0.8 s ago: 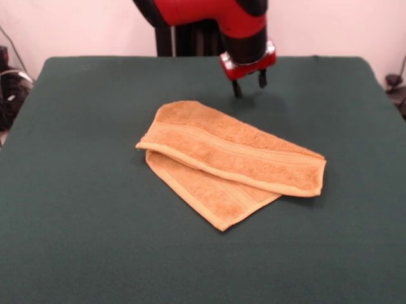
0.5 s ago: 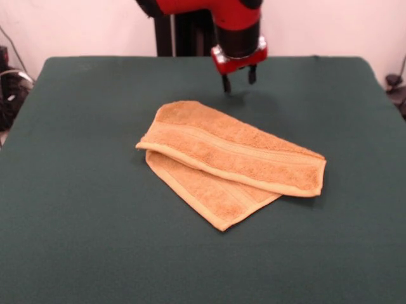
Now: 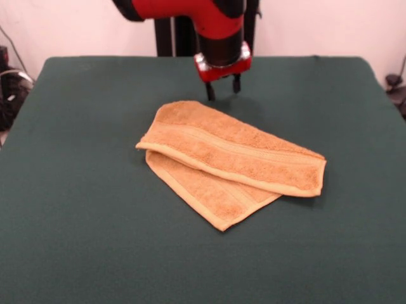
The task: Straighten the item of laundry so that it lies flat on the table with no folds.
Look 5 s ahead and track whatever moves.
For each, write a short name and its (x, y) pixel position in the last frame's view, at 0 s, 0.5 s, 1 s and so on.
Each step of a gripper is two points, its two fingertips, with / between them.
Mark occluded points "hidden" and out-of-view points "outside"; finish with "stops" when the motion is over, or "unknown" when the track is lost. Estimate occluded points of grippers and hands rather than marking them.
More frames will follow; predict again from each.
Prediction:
robot gripper: (212, 100)/(237, 92) (213, 101)/(238, 94) (215, 103)/(241, 97) (215, 96)/(245, 90) (214, 64)/(249, 60) (226, 98)/(263, 93) (235, 134)/(269, 130) (242, 163)/(274, 160) stops

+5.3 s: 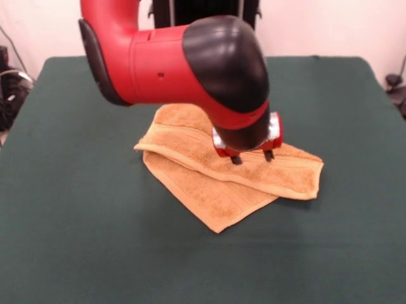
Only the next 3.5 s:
robot gripper: (237, 163)/(270, 160) (235, 164)/(267, 160) (232, 164)/(264, 160) (230, 165)/(261, 160) (230, 165)/(261, 160) (230, 165)/(261, 160) (230, 165)/(261, 160) (231, 165)/(241, 164)

